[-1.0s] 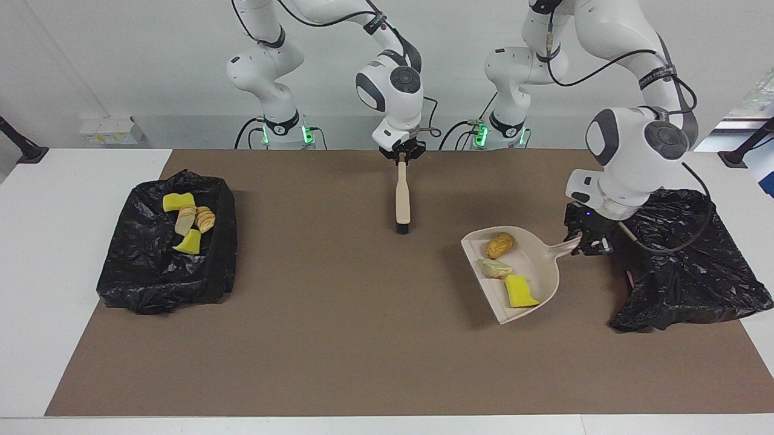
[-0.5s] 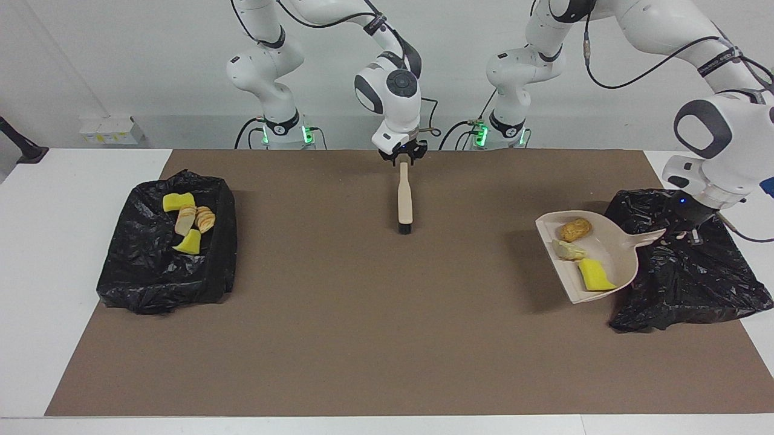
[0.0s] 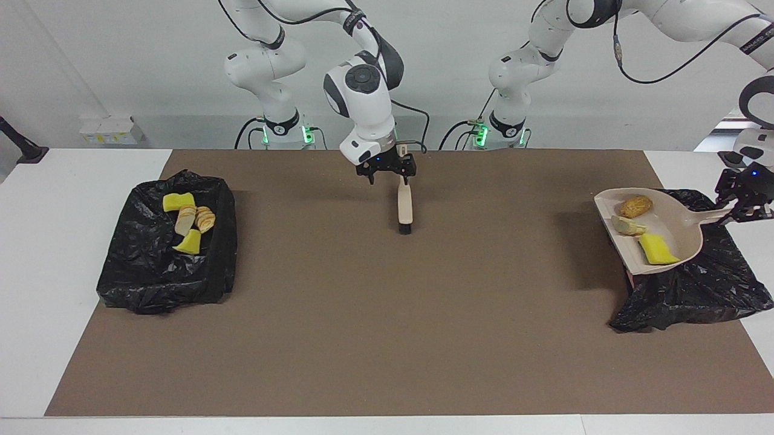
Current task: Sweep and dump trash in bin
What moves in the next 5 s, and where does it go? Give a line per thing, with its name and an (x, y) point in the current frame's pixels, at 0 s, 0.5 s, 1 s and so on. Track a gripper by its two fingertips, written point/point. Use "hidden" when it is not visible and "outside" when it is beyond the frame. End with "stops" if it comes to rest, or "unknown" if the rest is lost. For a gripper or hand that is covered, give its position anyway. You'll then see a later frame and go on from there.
beige dustpan: (653, 228) (691, 230) (726, 232) (743, 230) (746, 225) (738, 211) (721, 206) (671, 220) (635, 233) (559, 249) (532, 255)
brown bread piece: (635, 207) (664, 209) (683, 211) (652, 215) (648, 218) (640, 221) (640, 221) hidden hidden (640, 221) (640, 221)
pale yellow food piece: (628, 225) (656, 230) (681, 239) (687, 263) stops
yellow sponge piece: (657, 249) (693, 250) (725, 252) (733, 252) (730, 247) (694, 239) (697, 242) (701, 248) stops
robot's left gripper: (712, 211)/(719, 221) (764, 203)/(772, 213) outside outside outside outside outside (715, 158)/(729, 165) (629, 175)/(643, 179) (547, 187)/(561, 189) (473, 208)/(486, 209)
robot's right gripper: (378, 179)/(409, 179) (330, 195)/(365, 196) (251, 167)/(291, 171) (215, 136)/(257, 145) (200, 143)/(241, 154) (195, 146)/(235, 157) stops

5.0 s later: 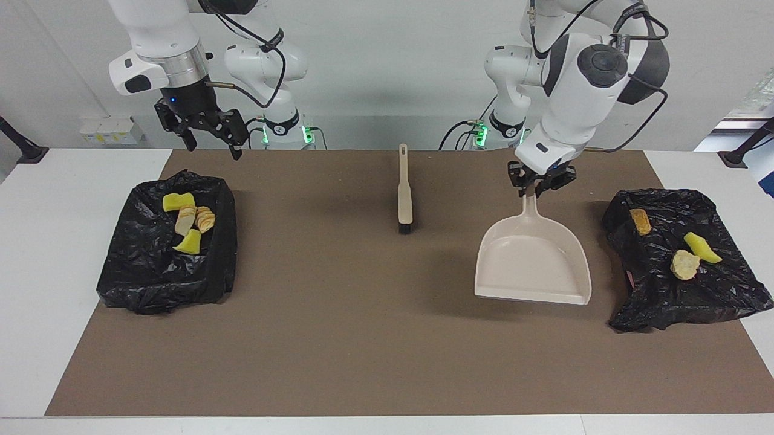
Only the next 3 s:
beige dustpan: (532, 255) (452, 279) (430, 291) (415, 300) stops
robot's left gripper: (473, 208)/(486, 209) (416, 242)/(427, 243) (409, 254)/(432, 253) (435, 248)/(469, 244) (505, 257)/(540, 253) (571, 227)/(609, 227) (577, 195)/(617, 197)

